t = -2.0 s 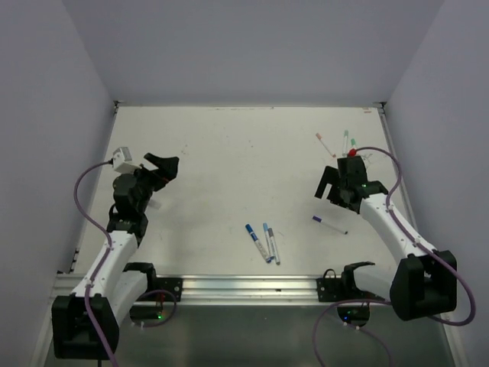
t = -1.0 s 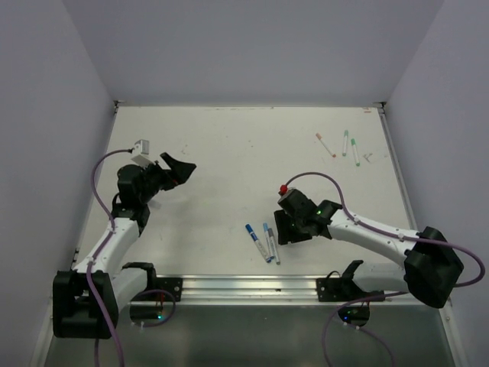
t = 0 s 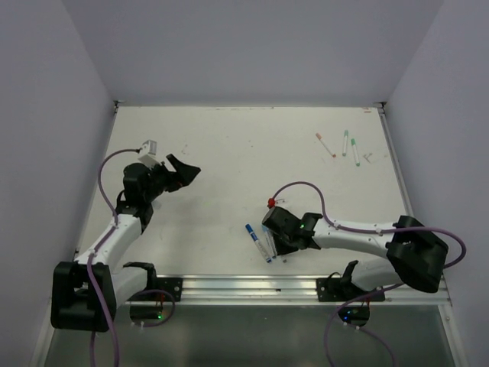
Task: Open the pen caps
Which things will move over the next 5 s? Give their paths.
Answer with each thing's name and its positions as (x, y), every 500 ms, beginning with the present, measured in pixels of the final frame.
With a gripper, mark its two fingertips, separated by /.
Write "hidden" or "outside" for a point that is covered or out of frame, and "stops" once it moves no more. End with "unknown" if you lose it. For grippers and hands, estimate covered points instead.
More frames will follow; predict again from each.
white pen with grey ends: (278, 245) (273, 236) (268, 225) (263, 215) (261, 212) (259, 211) (252, 203) (244, 220) (254, 201) (267, 183) (268, 182)
grey pen cap: hidden hidden hidden hidden hidden hidden (244, 187) hidden hidden hidden (220, 180)
robot's left gripper: (185, 174)/(199, 169) (220, 178)/(231, 178) (251, 195)/(256, 195) (258, 199)/(261, 197) (261, 196)/(261, 196) (261, 195)/(261, 195) (251, 181)/(252, 181) (233, 163)/(233, 163) (221, 150)/(221, 150) (217, 173)/(218, 173) (220, 179)/(220, 179)
robot's right gripper: (277, 251)/(281, 250) (279, 235)/(279, 235) (269, 221)/(270, 221) (264, 219)/(264, 218) (260, 217)/(266, 215) (261, 214)/(262, 214) (252, 204)/(253, 204) (237, 227)/(238, 226) (255, 198)/(257, 198) (265, 183)/(267, 183) (267, 184)/(268, 184)

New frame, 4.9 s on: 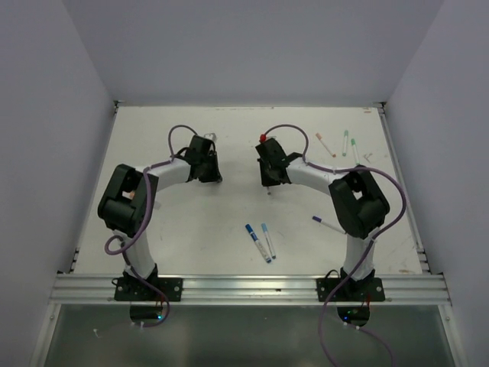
white pen with orange ends: (325, 145) (325, 145) (325, 145) hidden (325, 145) (322, 146) (300, 163) (274, 185) (256, 201) (249, 204) (247, 204)
orange pen cap: (319, 136) (319, 136) (319, 136) hidden hidden hidden (280, 165) (270, 173) (250, 189) (242, 193) (240, 192)
robot's left gripper: (220, 179)/(220, 179) (219, 179)/(225, 178) (212, 181)/(226, 180) (213, 171)/(229, 170) (217, 177)/(231, 176) (218, 179)/(232, 179) (220, 185)/(232, 185) (227, 183)/(237, 182) (235, 187)/(243, 183) (238, 190)/(245, 186) (240, 191)/(245, 189)
robot's right gripper: (266, 183)/(268, 183) (265, 185)/(271, 184) (269, 172)/(287, 170) (309, 129)/(330, 132) (311, 143)/(331, 145) (317, 147)/(324, 149) (310, 162)/(310, 162) (271, 198)/(272, 198) (255, 208)/(256, 208) (250, 205)/(251, 205) (247, 205)/(247, 205)

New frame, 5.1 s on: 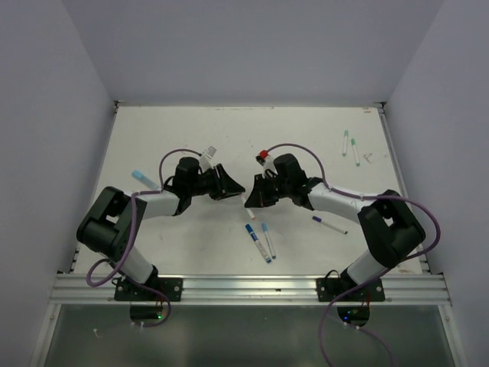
white pen with orange ends: (247, 203) (245, 205) (251, 206) (258, 208) (270, 197) (280, 183) (280, 182) (278, 182) stops
orange pen cap: (240, 191) (241, 192) (235, 187) (229, 182) (225, 179) hidden hidden hidden hidden (210, 174) (210, 174)
robot's left gripper: (240, 192)/(245, 189) (243, 190)/(243, 190) (243, 192)/(243, 192) (234, 180)/(234, 180) (217, 170)/(217, 170) (208, 184)/(208, 183) (206, 184)/(206, 184) (208, 175)/(208, 175) (205, 176)/(211, 175) (198, 187)/(209, 183) (202, 192)/(213, 189)
robot's right gripper: (246, 205)/(247, 205) (243, 206)/(247, 205) (241, 207)/(242, 207) (246, 214)/(247, 213) (270, 195)/(271, 195) (279, 182)/(280, 182) (279, 184)/(280, 184) (277, 181)/(278, 181) (271, 183)/(278, 182) (281, 175)/(298, 173) (306, 204)/(327, 204)

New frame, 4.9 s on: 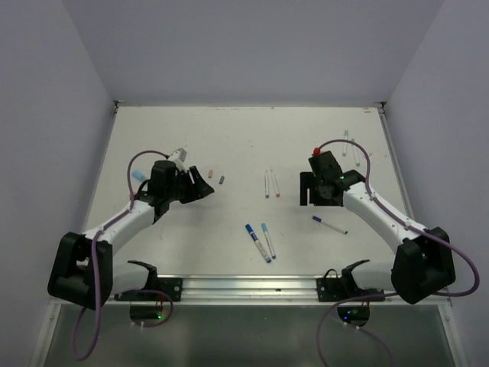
white pen with purple ends: (330, 225) (330, 225) (330, 225) (330, 225) (330, 225) (323, 216) (304, 199) (279, 202) (251, 209) (245, 210) (245, 209)
purple pen cap: (317, 219) (317, 219) (317, 219) (317, 219) (317, 219) (317, 219) hidden hidden (247, 196) stops
robot's left gripper: (202, 193)/(213, 190) (207, 192)/(218, 190) (212, 194)/(223, 193) (214, 196)/(225, 195) (214, 196)/(225, 196) (213, 196)/(224, 195) (211, 196)/(224, 195) (223, 192)/(231, 192) (239, 195)/(244, 195) (243, 193)/(246, 192) (246, 193)/(246, 193)
robot's right gripper: (304, 202)/(325, 202) (309, 205)/(330, 198) (312, 211)/(327, 201) (318, 216)/(328, 207) (319, 223)/(327, 216) (322, 220)/(324, 219) (296, 187)/(298, 185) (275, 205)/(277, 204) (246, 204)/(247, 203) (242, 203)/(243, 202) (241, 203)/(242, 202)

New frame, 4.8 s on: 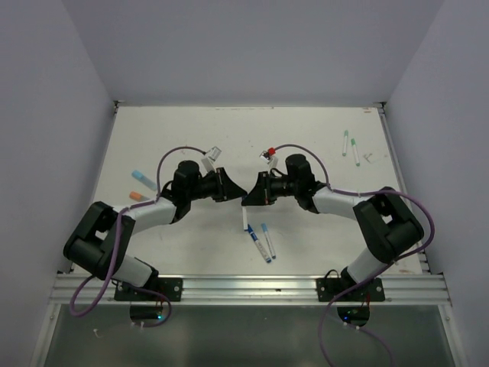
white pen with purple ends: (244, 211) (245, 206) (249, 206) (269, 200) (282, 188) stops
purple pen cap: (244, 196) (244, 191) (241, 184) (225, 175) (204, 178) (195, 181) stops
robot's left gripper: (245, 193)/(247, 193) (246, 189)/(246, 189) (244, 185)/(244, 184) (226, 166)/(226, 166) (199, 175)/(199, 175) (195, 179)/(195, 179) (196, 176)/(201, 174) (178, 170)/(195, 165) (128, 170)/(144, 157) (131, 176)/(145, 164) (132, 178)/(143, 168)
robot's right gripper: (242, 203)/(243, 203) (241, 205)/(244, 204) (242, 208)/(243, 208) (267, 207)/(268, 207) (283, 182)/(285, 181) (284, 188)/(286, 187) (280, 187)/(285, 186) (275, 185)/(292, 181) (267, 193)/(291, 186) stops

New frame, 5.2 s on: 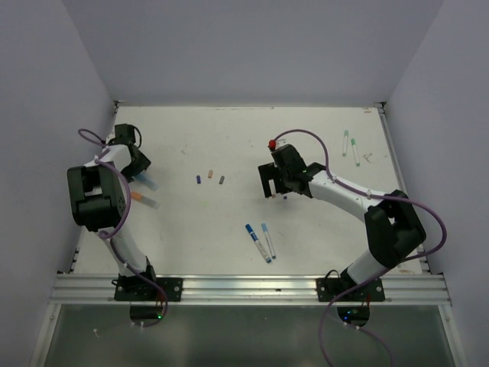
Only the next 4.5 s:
light blue highlighter: (145, 180) (144, 181) (173, 177) (209, 173) (211, 177) (215, 182) (217, 185) (228, 189) (284, 175) (294, 183)
light blue highlighter cap: (137, 175) (138, 175) (169, 168) (208, 161) (210, 165) (211, 171) (211, 173) (196, 165) (189, 180) (189, 179)
robot's left gripper: (133, 179)/(144, 170) (135, 176)/(138, 173) (166, 154)/(170, 152) (207, 167)/(210, 166) (208, 167)/(211, 165) (206, 168)/(210, 167) (210, 171)/(213, 169) (194, 163)/(198, 161) (188, 178)/(192, 177) (187, 176)/(191, 174)
robot's right gripper: (267, 190)/(291, 184) (268, 188)/(292, 181) (254, 178)/(277, 173) (215, 190)/(227, 187) (209, 195)/(220, 193) (207, 190)/(209, 190) (218, 197)/(221, 196) (224, 195)/(226, 195) (279, 181)/(282, 182) (293, 195)/(296, 196)

